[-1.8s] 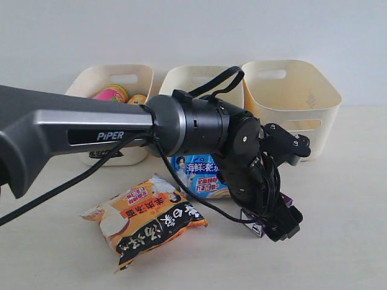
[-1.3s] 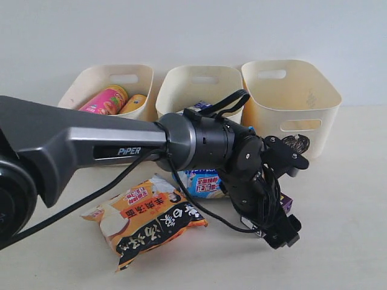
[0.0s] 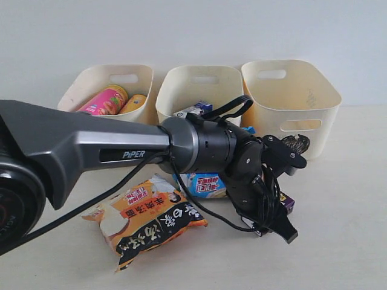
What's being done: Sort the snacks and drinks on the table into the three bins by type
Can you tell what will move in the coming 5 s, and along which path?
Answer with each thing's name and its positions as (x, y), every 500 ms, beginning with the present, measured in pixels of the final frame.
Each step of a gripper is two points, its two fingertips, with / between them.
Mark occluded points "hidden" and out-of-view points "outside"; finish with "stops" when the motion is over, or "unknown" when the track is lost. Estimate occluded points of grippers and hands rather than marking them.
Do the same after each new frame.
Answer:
purple drink carton: (268, 213) (275, 181) (264, 98) (206, 54) (202, 84) hidden hidden hidden hidden hidden hidden
robot's left gripper: (253, 208)/(273, 229) (259, 178)/(280, 199) (244, 97)/(269, 115) (193, 56)/(216, 68) (189, 84)/(210, 95) (182, 85)/(212, 100) (141, 85)/(143, 86) (98, 98)/(101, 99) (56, 114)/(59, 115) (29, 129)/(32, 130) outside

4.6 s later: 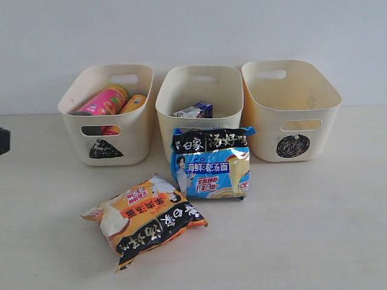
robot's left gripper: (8, 137)/(11, 138) outside outside outside outside stops
robot's right gripper: outside outside outside outside outside outside outside outside (383, 120)/(383, 120) (301, 156)/(301, 156) (259, 159)/(267, 160)

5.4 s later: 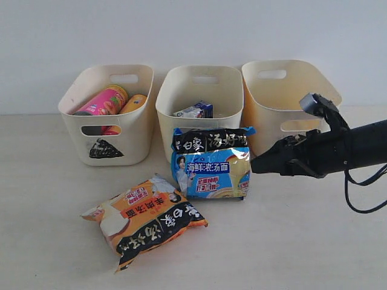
blue noodle packet: (211, 163) (211, 163) (211, 163) (212, 163) (213, 164) (214, 165) (215, 150) (231, 89) (266, 39) (284, 61) (289, 106)
robot's right gripper: (251, 166)/(275, 168) (242, 159)/(262, 160) (233, 168)/(253, 166) (214, 173)/(236, 166) (200, 177)/(221, 169) (204, 176)/(215, 174) (208, 161)/(218, 158) (207, 118)/(218, 117) (254, 38)/(270, 37) (277, 61)/(291, 60) (269, 68)/(305, 67)

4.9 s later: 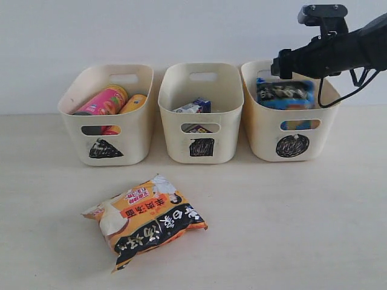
blue noodle packet: (286, 105) (299, 111) stops
orange noodle packet: (145, 219) (145, 219) (145, 219) (145, 219) (145, 219) (145, 219) (145, 219) (142, 220) (127, 220) (123, 207) (130, 181)
robot's right gripper: (271, 69)/(302, 68) (281, 45)/(287, 45) (283, 58)/(283, 58) (218, 137)/(218, 137) (132, 181)/(133, 180) (168, 184)/(211, 178) (167, 204)/(205, 204) (150, 210)/(188, 208) (132, 226)/(162, 223) (142, 220)/(153, 220) (147, 175)/(148, 175)

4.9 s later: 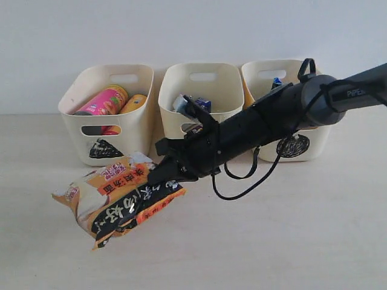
blue noodle packet: (299, 111) (299, 111) (299, 111) (298, 113) (296, 116) (296, 116) (296, 117) (296, 118) stops
orange noodle packet: (119, 197) (171, 120) (227, 65) (276, 69) (293, 95) (293, 95) (294, 96) (295, 100) (296, 109) stops
robot's right gripper: (147, 181)/(148, 181) (174, 107)/(174, 108) (266, 59)/(267, 60) (301, 25)/(301, 25) (311, 48)/(311, 48) (329, 50)/(329, 50) (293, 110)/(293, 110) (288, 87)/(288, 87) (296, 73)/(296, 73) (373, 104)/(373, 104) outside

